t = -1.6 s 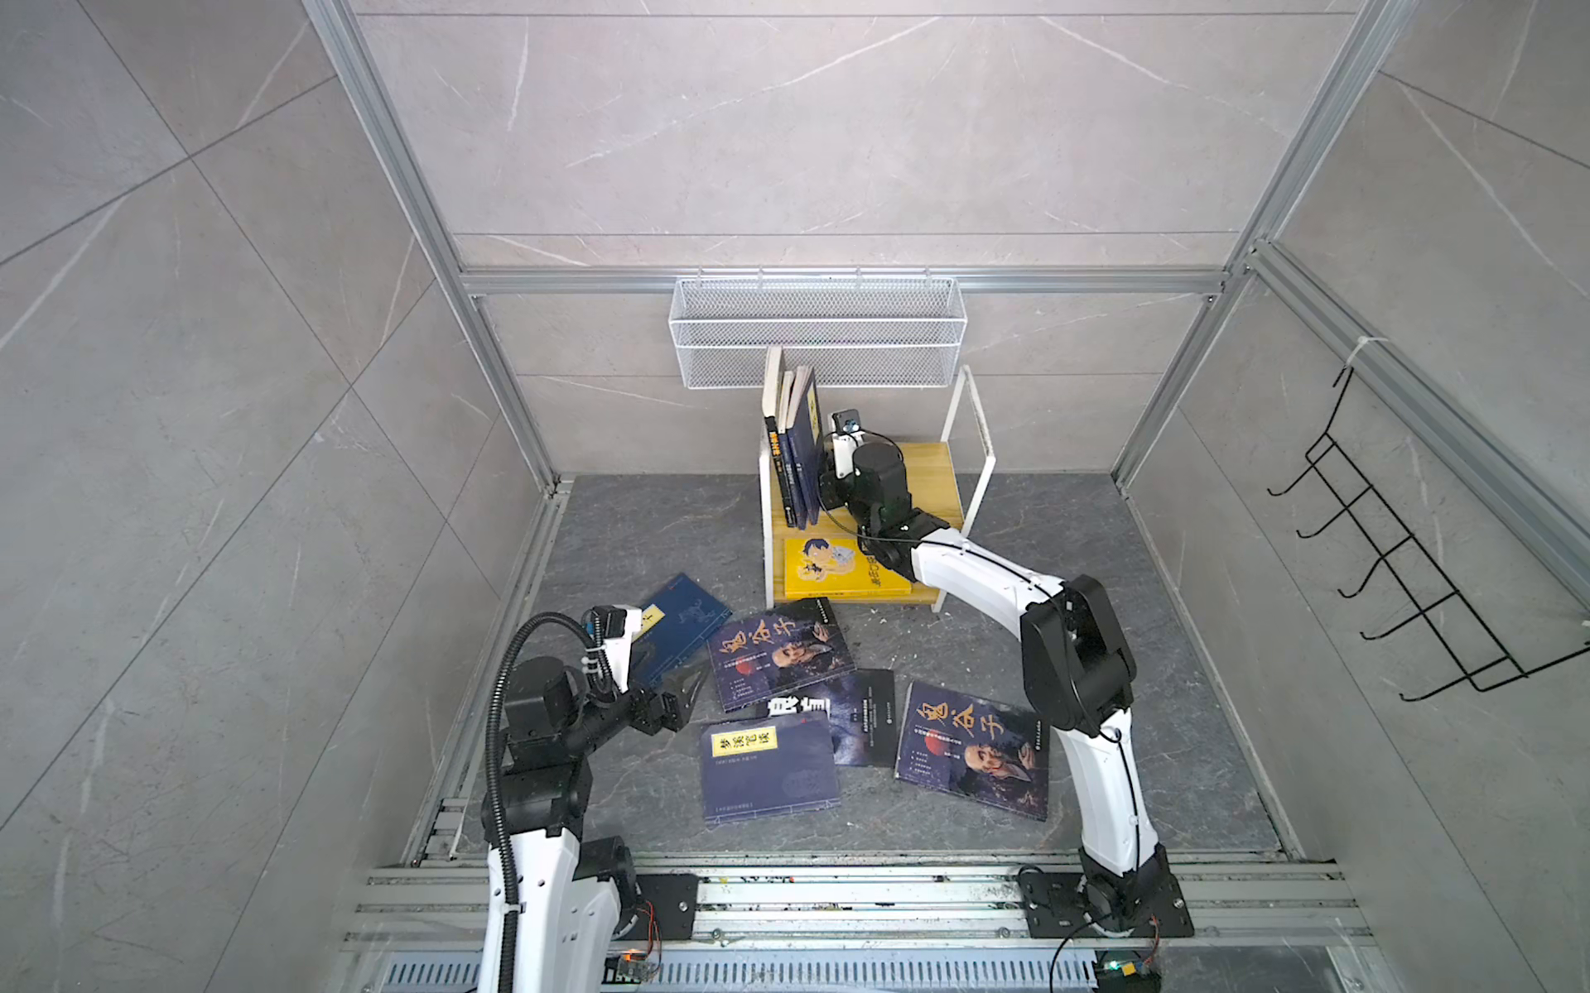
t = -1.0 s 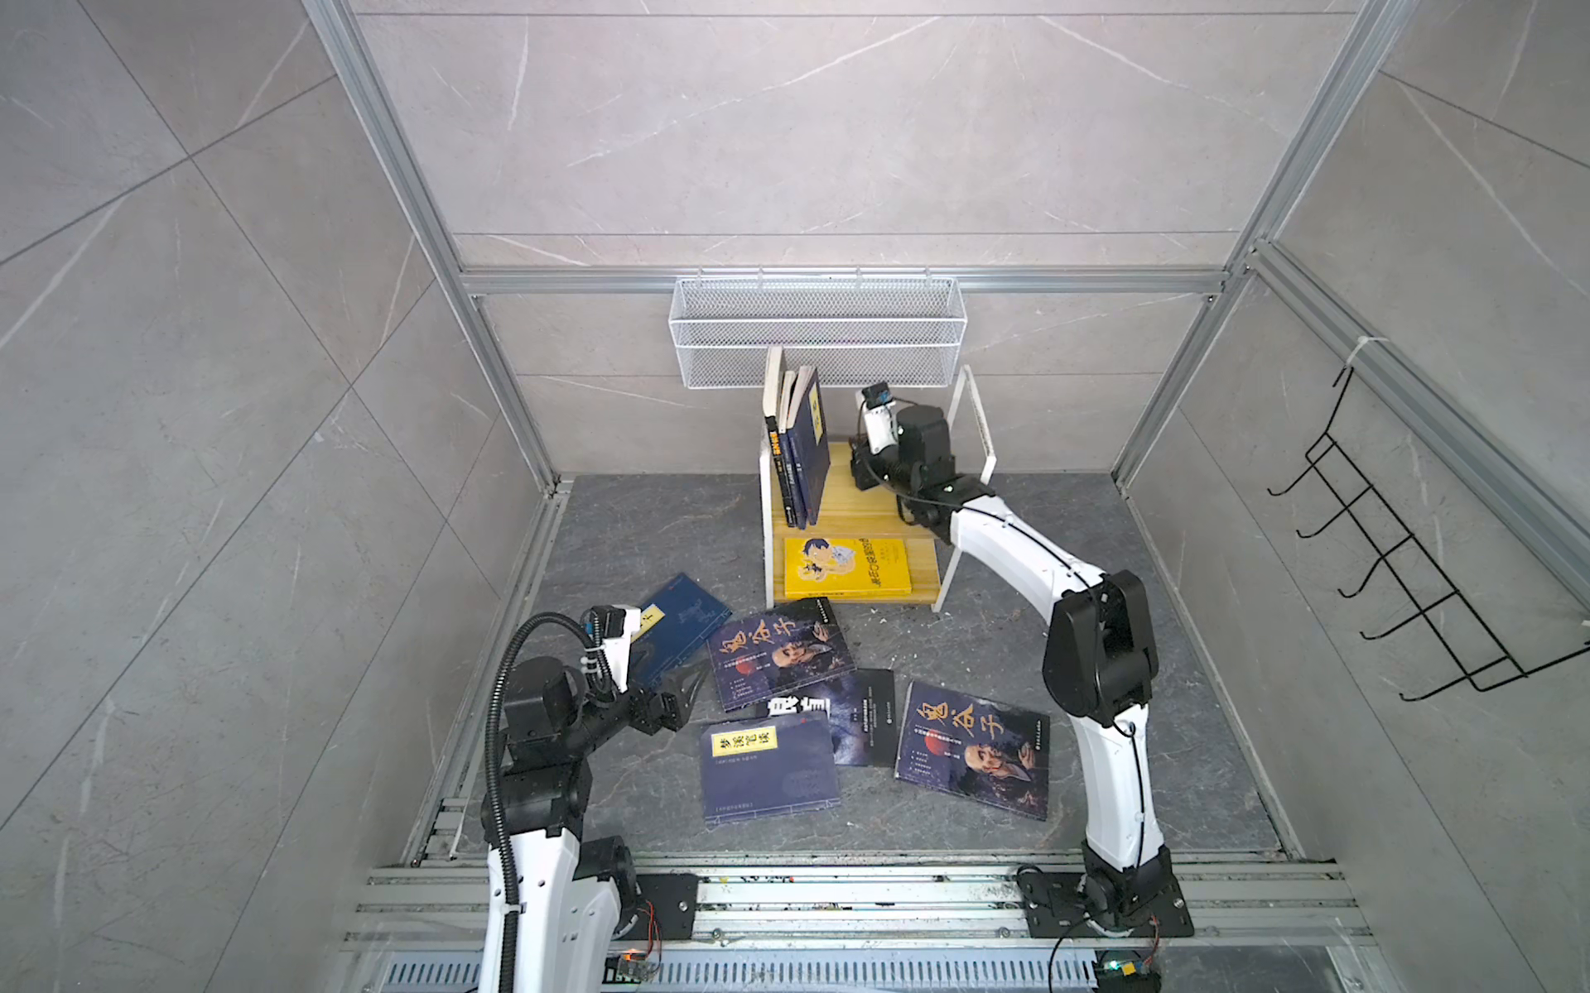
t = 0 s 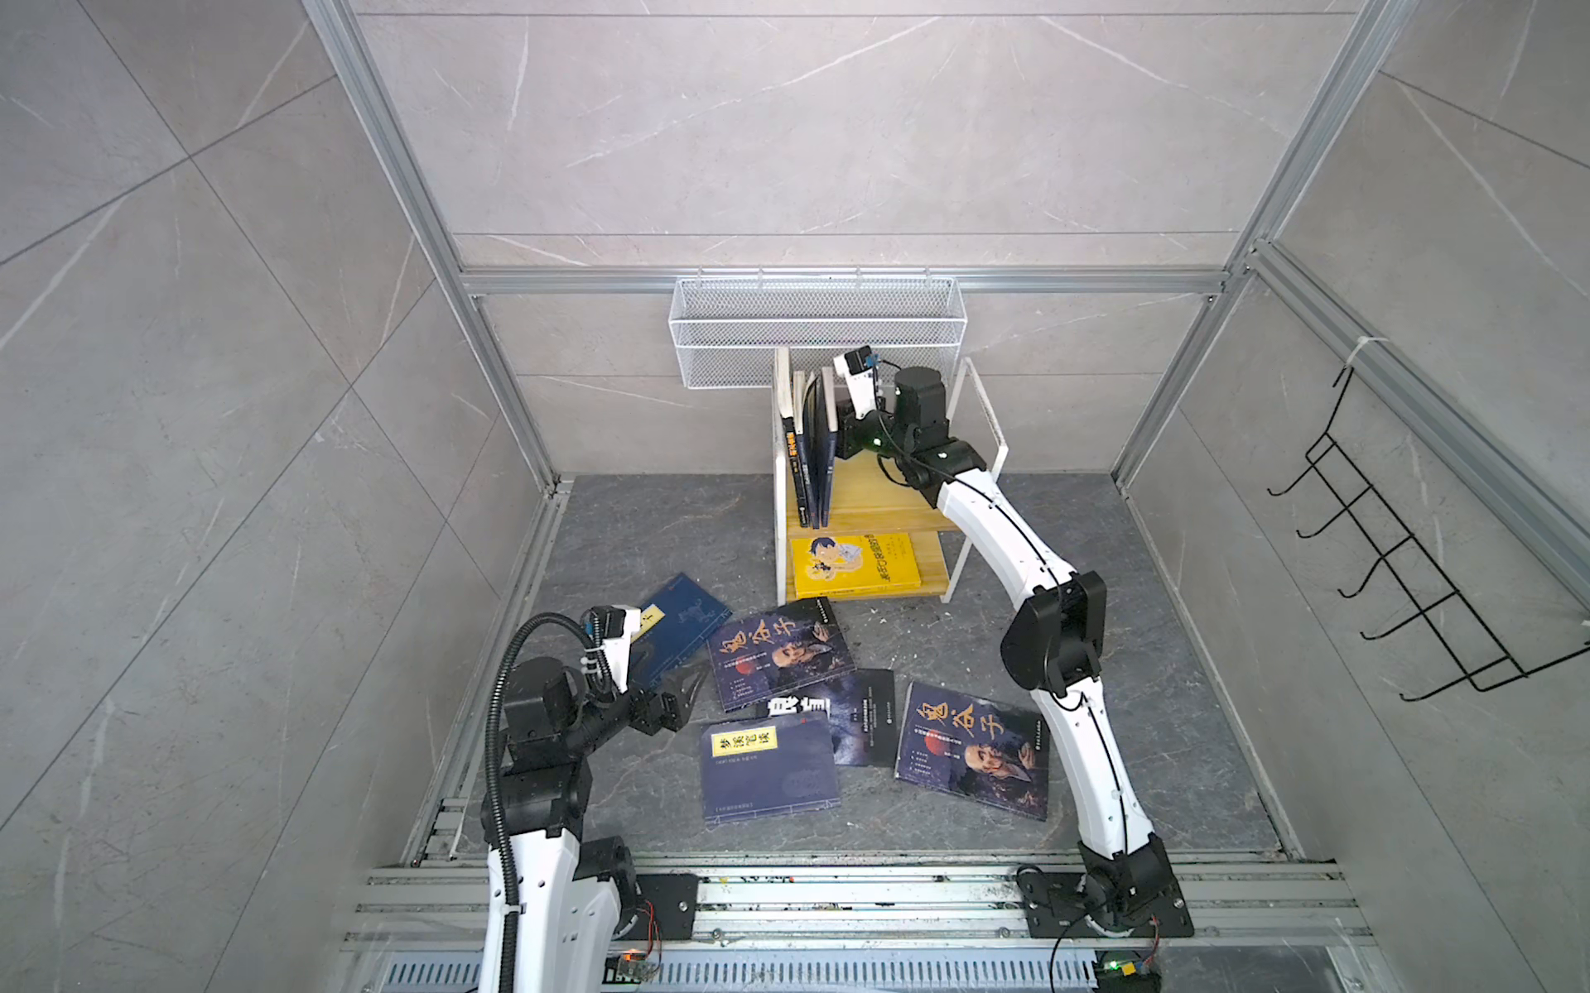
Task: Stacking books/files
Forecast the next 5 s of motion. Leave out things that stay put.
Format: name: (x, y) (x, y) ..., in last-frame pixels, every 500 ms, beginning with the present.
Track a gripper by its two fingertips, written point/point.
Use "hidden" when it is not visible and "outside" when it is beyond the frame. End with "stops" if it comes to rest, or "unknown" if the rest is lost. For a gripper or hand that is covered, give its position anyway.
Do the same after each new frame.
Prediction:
robot's left gripper: (653, 647)/(706, 664) (653, 646)/(706, 664) (653, 647)/(706, 664) (647, 650)/(700, 657) (611, 658)/(664, 637) (592, 694)/(612, 642) (590, 667)/(603, 626) (599, 665)/(608, 629) (606, 656)/(612, 624) (620, 641)/(626, 619) (627, 634)/(628, 631)
robot's right gripper: (810, 411)/(811, 411) (810, 404)/(812, 404) (831, 402)/(838, 399) (869, 359)/(890, 354) (871, 498)/(915, 479) (754, 636)/(784, 607) (630, 629)/(662, 600) (681, 628)/(709, 614) stops

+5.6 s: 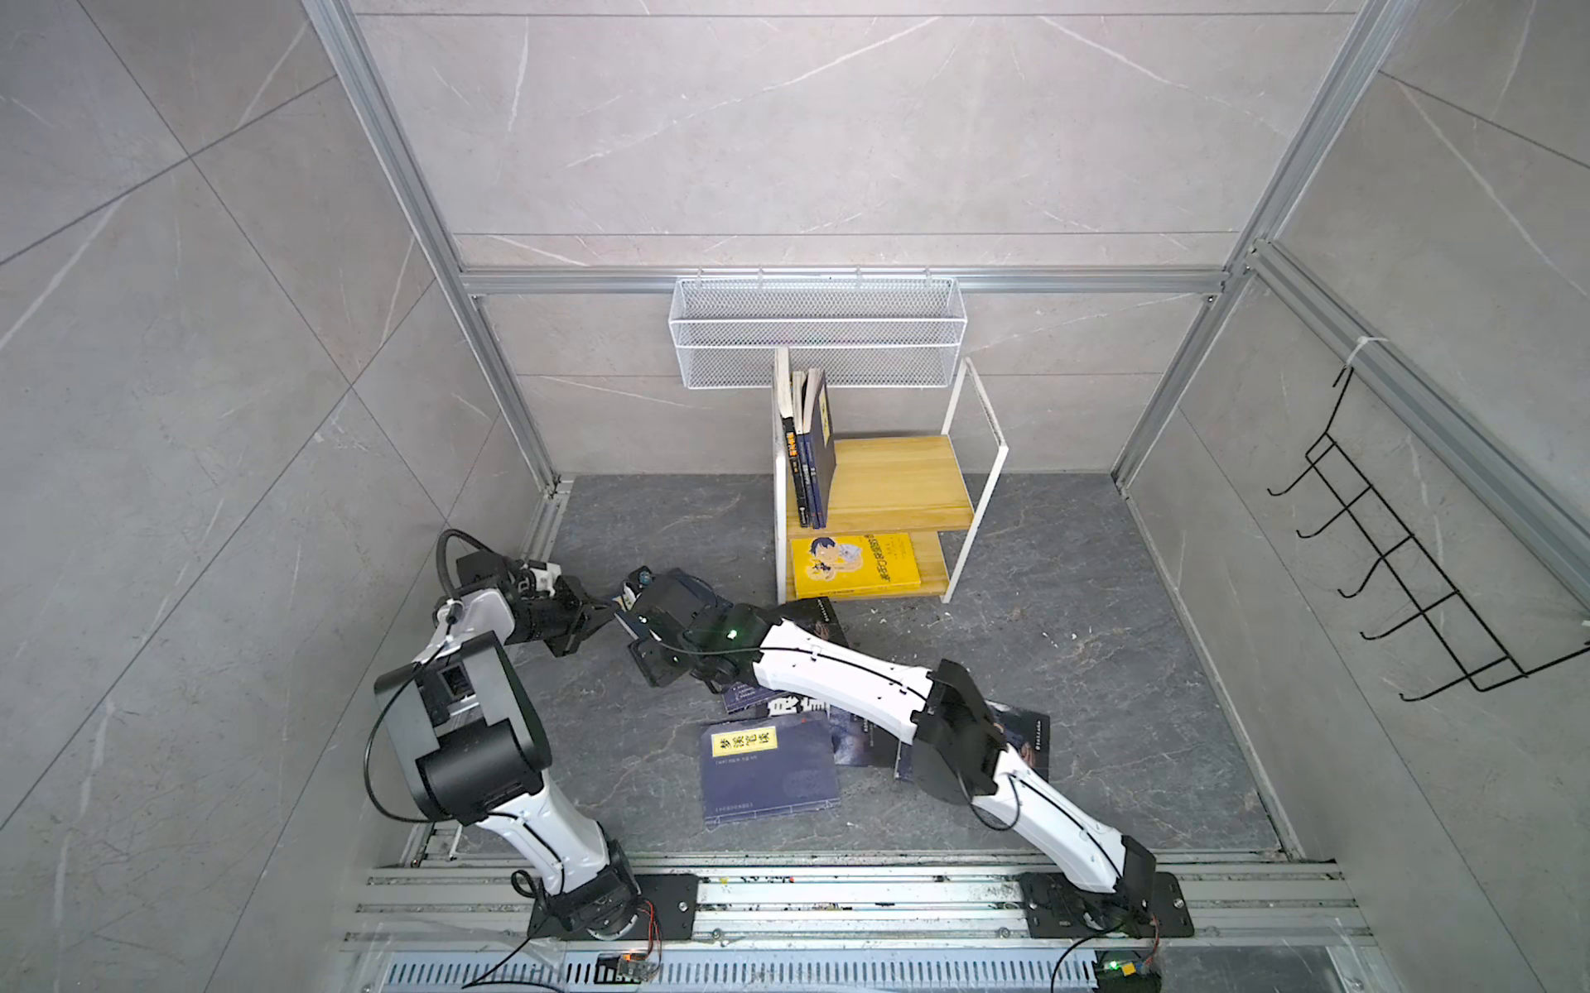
blue book with yellow label: (671, 616) (658, 596) (678, 598) (711, 606) (725, 613) (768, 611) (826, 564) (857, 511) (869, 458) (847, 447) (843, 448)
robot's left gripper: (617, 609)/(618, 606) (612, 592)/(613, 589) (627, 594)/(628, 591) (656, 598)/(656, 595) (667, 601)/(672, 587) (616, 591)/(655, 573) (637, 637)/(687, 642) (646, 640)/(699, 658) stops
robot's right gripper: (637, 654)/(672, 630) (713, 658)/(751, 621) (706, 680)/(735, 637) (718, 660)/(743, 629) (735, 638)/(738, 635) (797, 636)/(801, 633) (850, 600)/(855, 597) (909, 523)/(915, 522) (885, 458)/(890, 457) (849, 466)/(854, 465) (836, 467)/(841, 466)

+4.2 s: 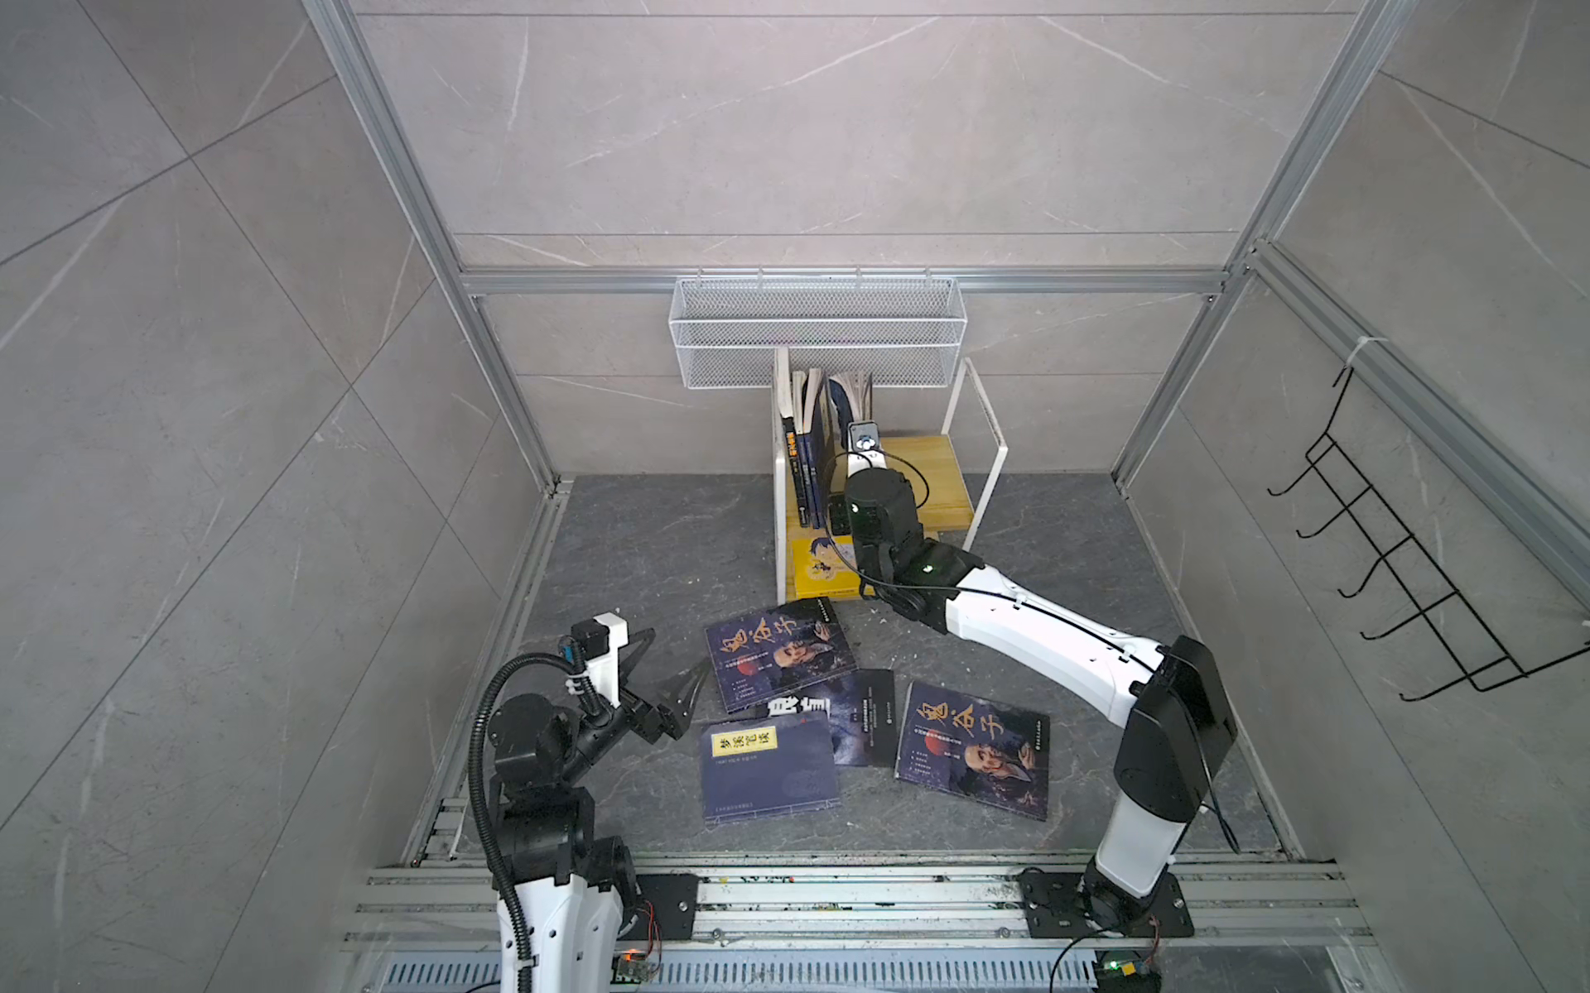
robot's right gripper: (859, 466)/(864, 465) (841, 466)/(846, 465) (831, 471)/(841, 469) (830, 519)/(851, 511) (876, 507)/(901, 499) (867, 455)/(874, 453) (836, 457)/(843, 455) (844, 461)/(859, 455) (882, 419)/(902, 412) (831, 406)/(850, 399) (810, 403)/(830, 394)

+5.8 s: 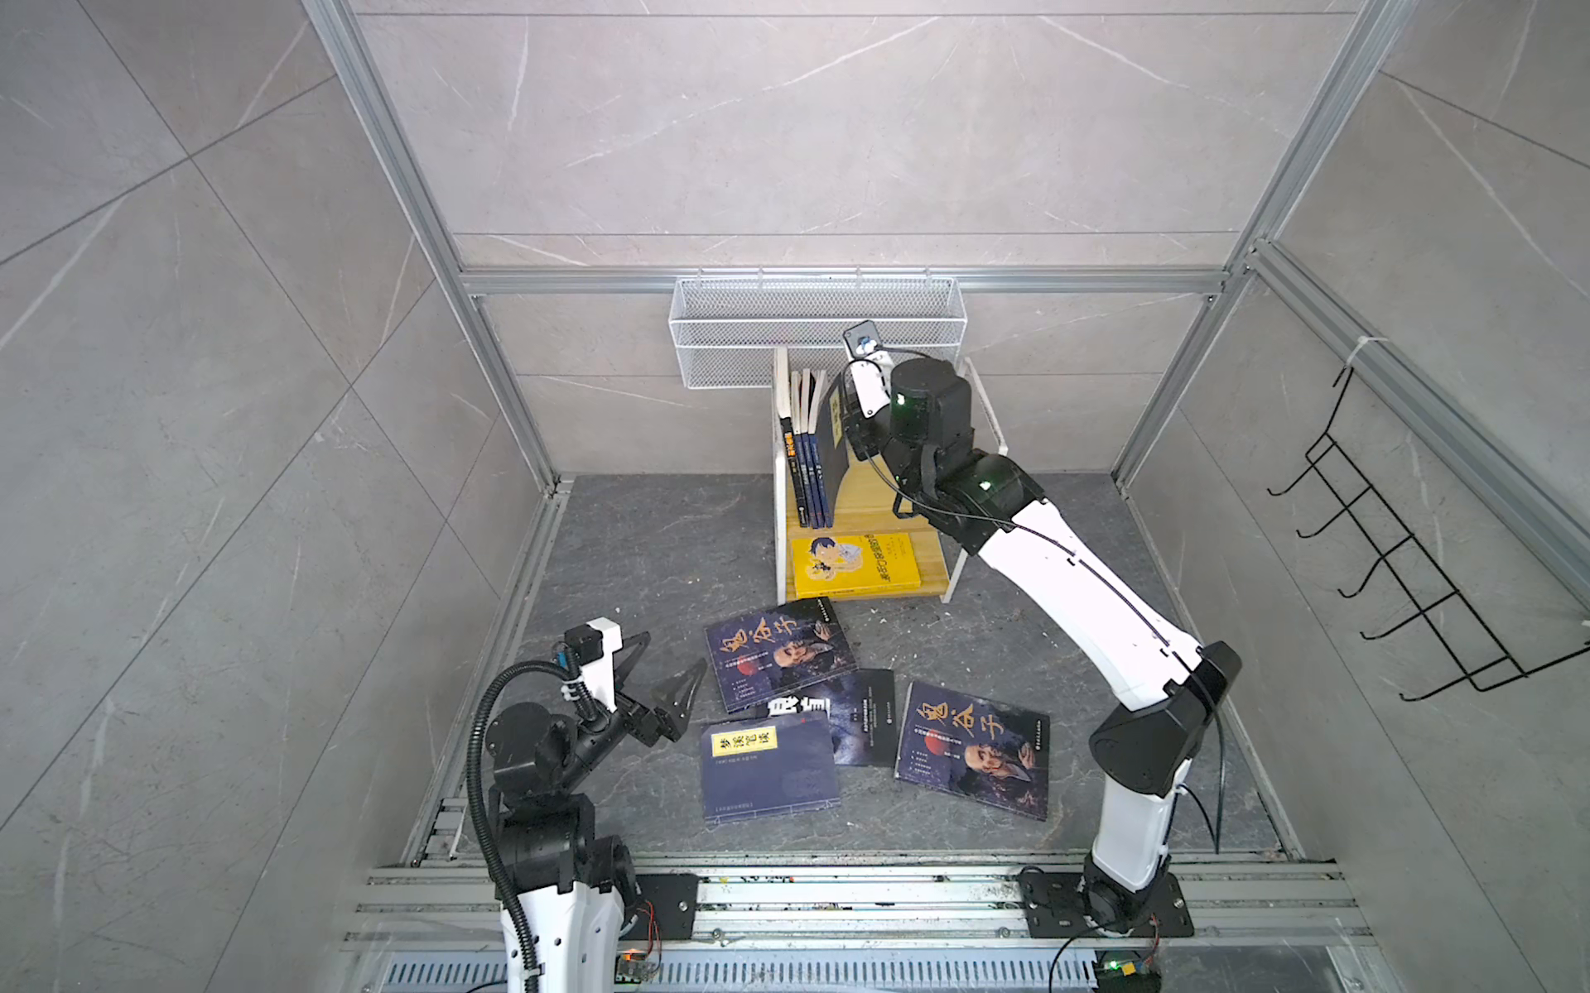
robot's left gripper: (649, 635)/(702, 661) (648, 635)/(702, 661) (647, 635)/(701, 660) (647, 634)/(700, 660) (647, 634)/(700, 660) (646, 636)/(699, 657) (661, 651)/(703, 642) (680, 664)/(708, 630) (698, 682)/(716, 648) (717, 669)/(729, 643) (726, 655)/(730, 647)
robot's right gripper: (853, 385)/(879, 372) (945, 387)/(1002, 371) (985, 412)/(1027, 408) (986, 432)/(998, 431) (989, 438)/(998, 438) (985, 443)/(1016, 443) (1048, 467)/(1091, 469) (942, 588)/(976, 583) (858, 638)/(880, 632) (839, 652)/(852, 649) (835, 649)/(847, 646)

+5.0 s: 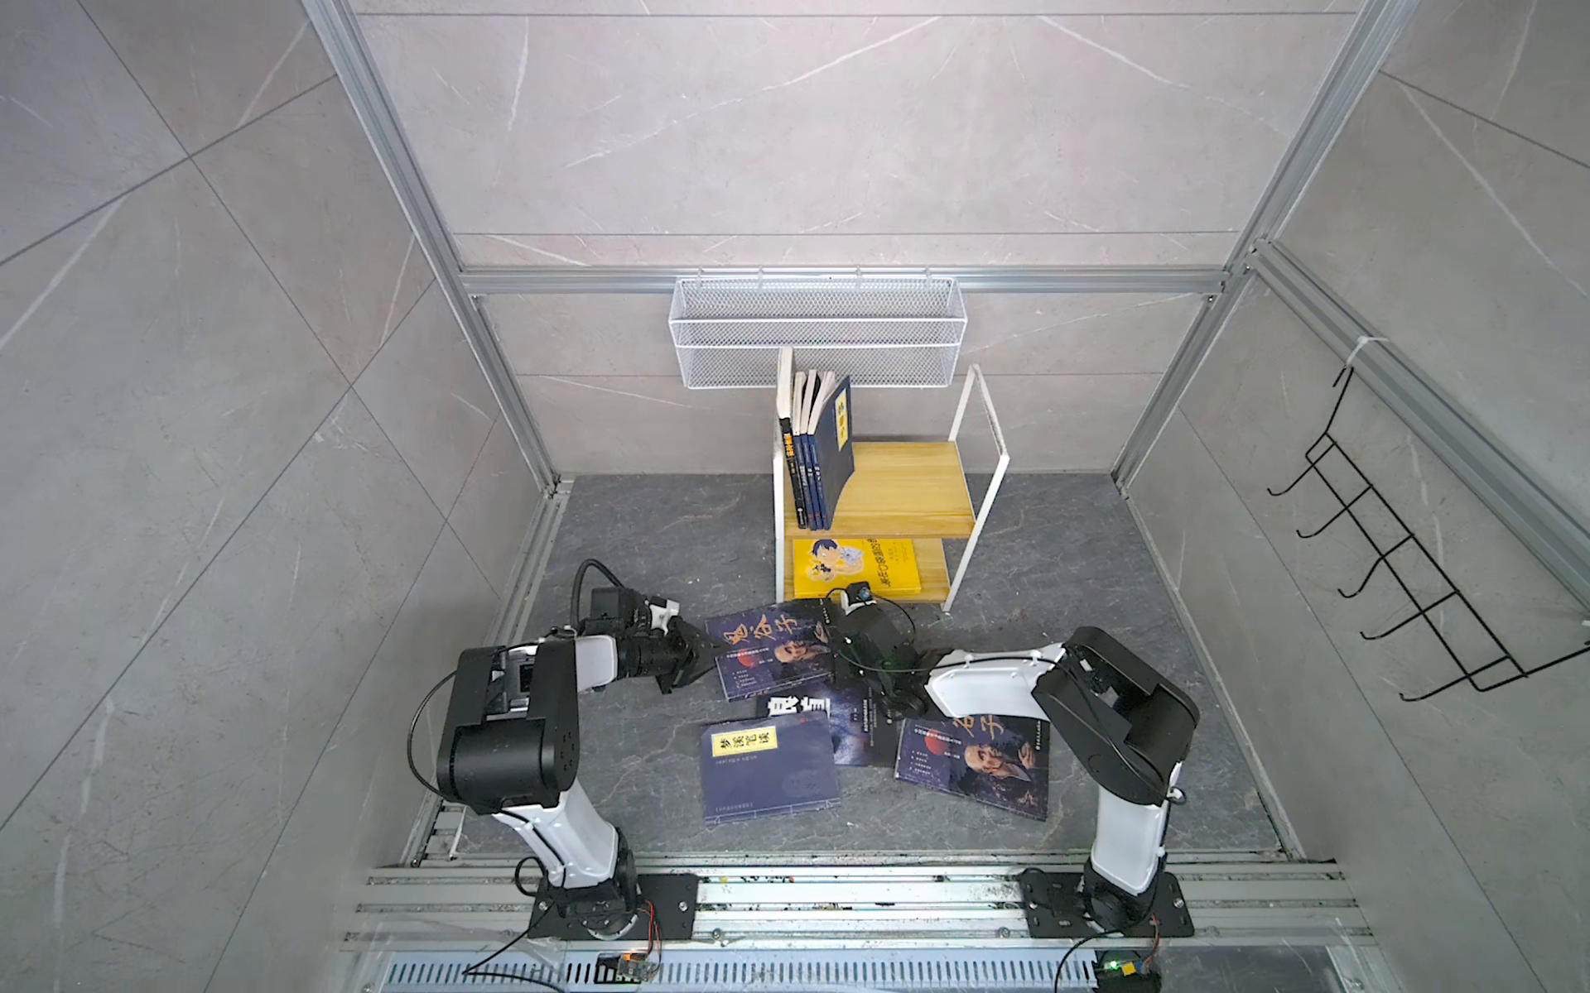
purple portrait book with orange title: (778, 648) (787, 651) (796, 655) (805, 658) (807, 670) (832, 675) (845, 630) (857, 584) stops
robot's left gripper: (725, 657)/(730, 647) (727, 645)/(730, 639) (739, 643)/(742, 638) (755, 652)/(757, 647) (763, 657)/(765, 652) (723, 651)/(747, 635) (671, 639)/(705, 632) (668, 647)/(709, 649) stops
robot's right gripper: (835, 649)/(847, 647) (850, 653)/(874, 647) (835, 690)/(869, 657) (809, 716)/(833, 676) (809, 685)/(814, 677) (832, 684)/(835, 679) (874, 634)/(876, 628) (866, 594)/(866, 588) (859, 585)/(857, 580) (855, 616)/(850, 594) (851, 603)/(847, 584)

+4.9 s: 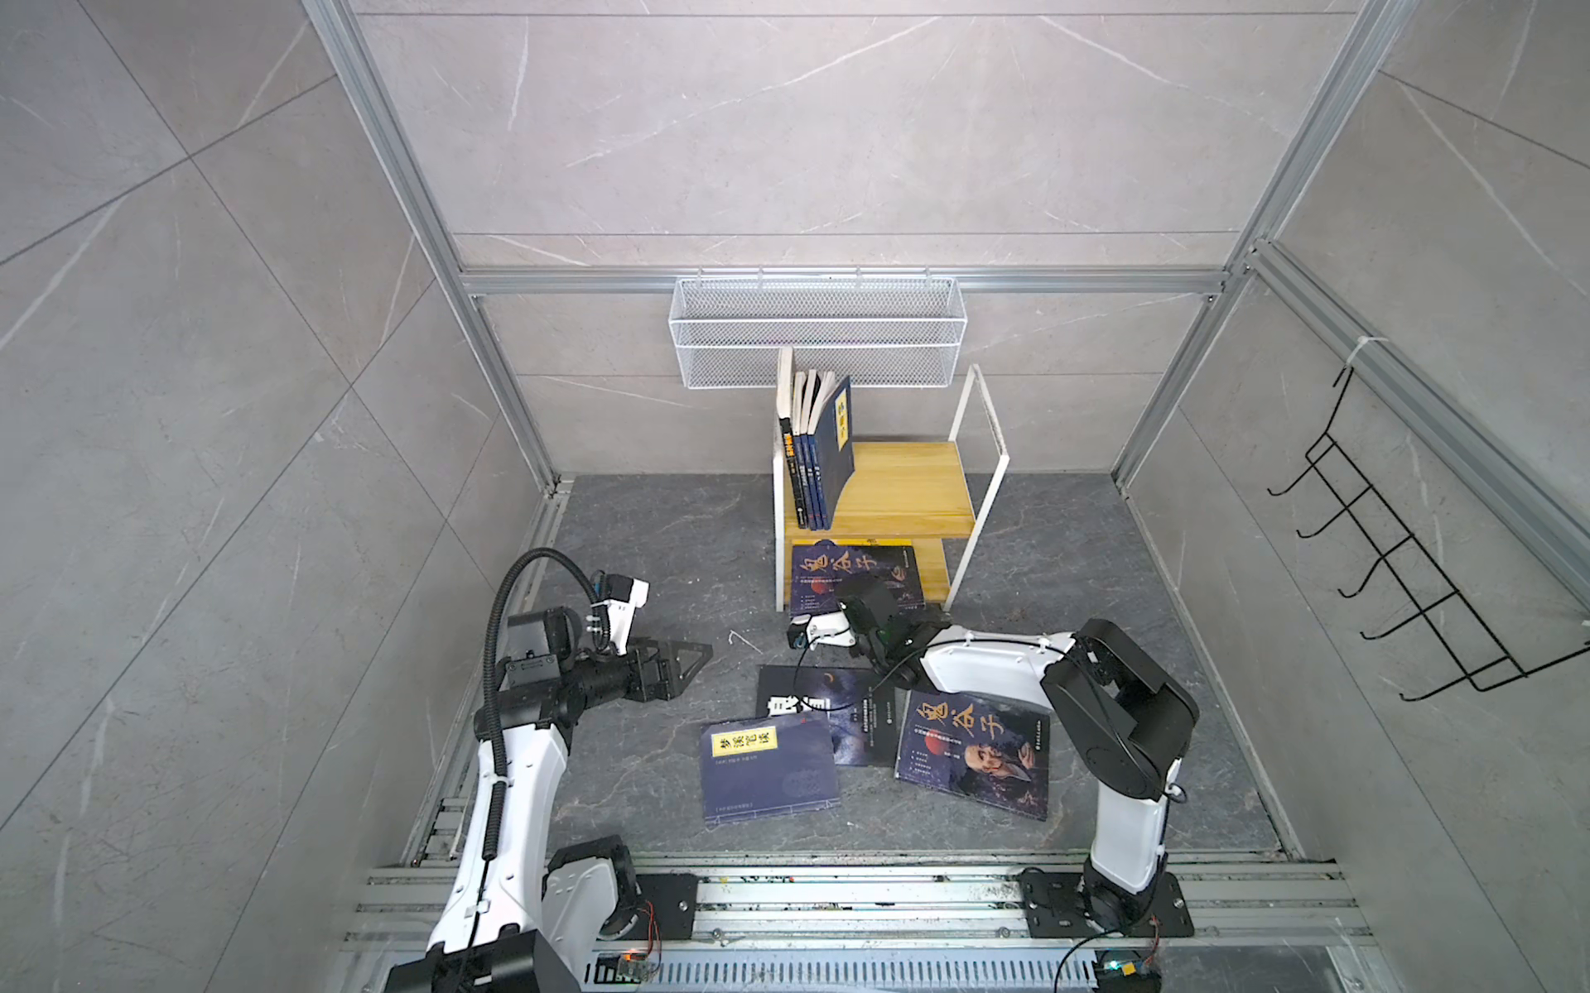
robot's right gripper: (851, 607)/(847, 588) (852, 583)/(851, 576) (855, 602)/(851, 581) (853, 608)/(850, 583) (854, 597)/(852, 577) (857, 600)/(853, 578) (892, 602)/(889, 576) (901, 599)/(900, 579) (901, 591)/(900, 576) (887, 592)/(888, 572) (837, 608)/(837, 586)

